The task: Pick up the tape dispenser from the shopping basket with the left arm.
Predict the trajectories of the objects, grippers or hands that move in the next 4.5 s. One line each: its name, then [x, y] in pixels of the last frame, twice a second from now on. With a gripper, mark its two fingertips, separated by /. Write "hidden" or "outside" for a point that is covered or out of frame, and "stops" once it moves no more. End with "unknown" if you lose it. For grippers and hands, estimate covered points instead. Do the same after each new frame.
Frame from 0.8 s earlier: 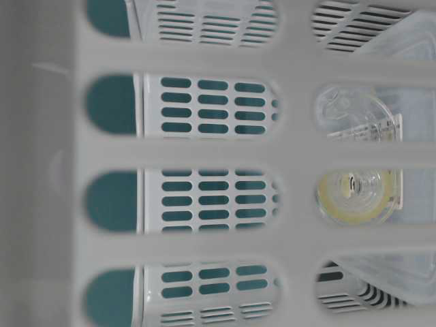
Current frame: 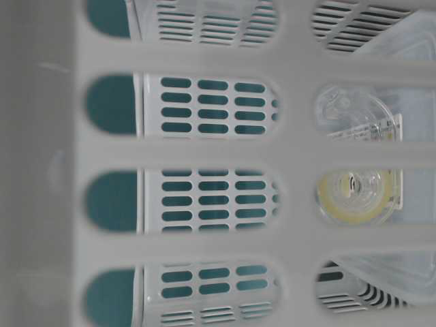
clear tape dispenser with yellow tape: [356, 156] [356, 156] [305, 151] [250, 145] [188, 140] [112, 139] [60, 138] stops
black robot gripper: outside [156, 214]/[150, 205] [181, 197]/[170, 190] [209, 178]/[193, 173] [230, 165]/[209, 161] outside outside outside outside outside

